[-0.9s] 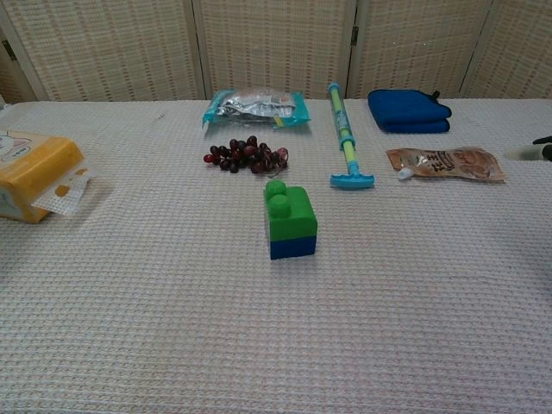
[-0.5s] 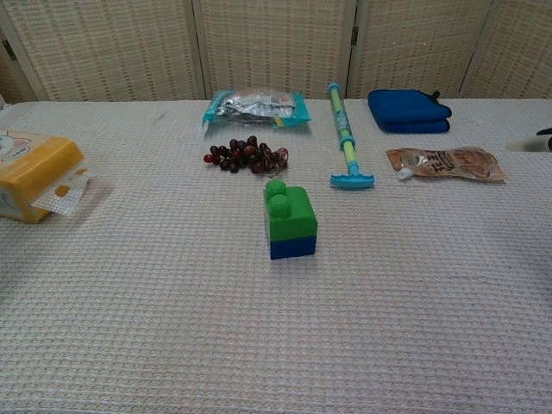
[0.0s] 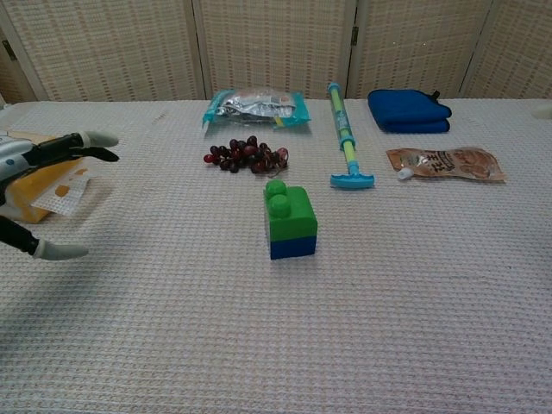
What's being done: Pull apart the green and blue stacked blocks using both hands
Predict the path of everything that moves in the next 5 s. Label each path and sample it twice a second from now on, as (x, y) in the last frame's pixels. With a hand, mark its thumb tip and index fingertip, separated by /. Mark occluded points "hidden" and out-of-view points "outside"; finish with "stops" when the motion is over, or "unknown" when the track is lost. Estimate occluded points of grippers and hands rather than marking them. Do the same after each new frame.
green toy block: (290, 212) (290, 212) (290, 212) (290, 212) (290, 212) (290, 209) (281, 202) (244, 169) (246, 158) (255, 146) (254, 134)
blue toy block: (291, 234) (291, 234) (291, 234) (291, 234) (291, 234) (291, 232) (285, 226) (254, 196) (257, 185) (267, 174) (266, 163)
left robot hand: (88, 251)/(118, 141) (173, 250)/(191, 154) (254, 247)/(254, 159) (280, 241)/(274, 164) (297, 238)/(288, 166) (303, 226)/(292, 162) (295, 218)/(285, 173) (258, 184)/(248, 144) (260, 170)/(250, 129) (271, 158)/(257, 118) (269, 146)/(257, 106)
right robot hand: (550, 185)/(532, 113) outside outside outside outside outside outside (550, 203)/(514, 129) (444, 214)/(401, 138) (342, 204)/(310, 147) (286, 184)/(276, 137)

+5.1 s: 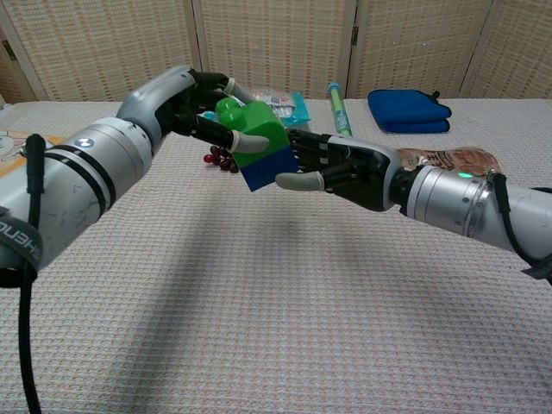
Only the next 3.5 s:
green toy block: (254, 131) (248, 126) (246, 126) (247, 109) (224, 119) (204, 160) (198, 198) (220, 230)
blue toy block: (266, 161) (260, 159) (260, 159) (271, 166) (303, 172) (383, 185) (418, 205) (395, 214)
left robot hand: (269, 143)/(257, 103) (265, 138)/(254, 99) (260, 136)/(251, 97) (263, 121)/(252, 82) (236, 133)/(232, 91) (214, 176)/(215, 133) (206, 213)/(209, 170) (210, 235)/(212, 162)
right robot hand: (275, 179)/(269, 135) (265, 173)/(262, 135) (263, 167)/(263, 133) (276, 180)/(276, 143) (310, 189)/(302, 144) (395, 203)/(371, 151) (432, 223)/(396, 171) (435, 224)/(384, 168)

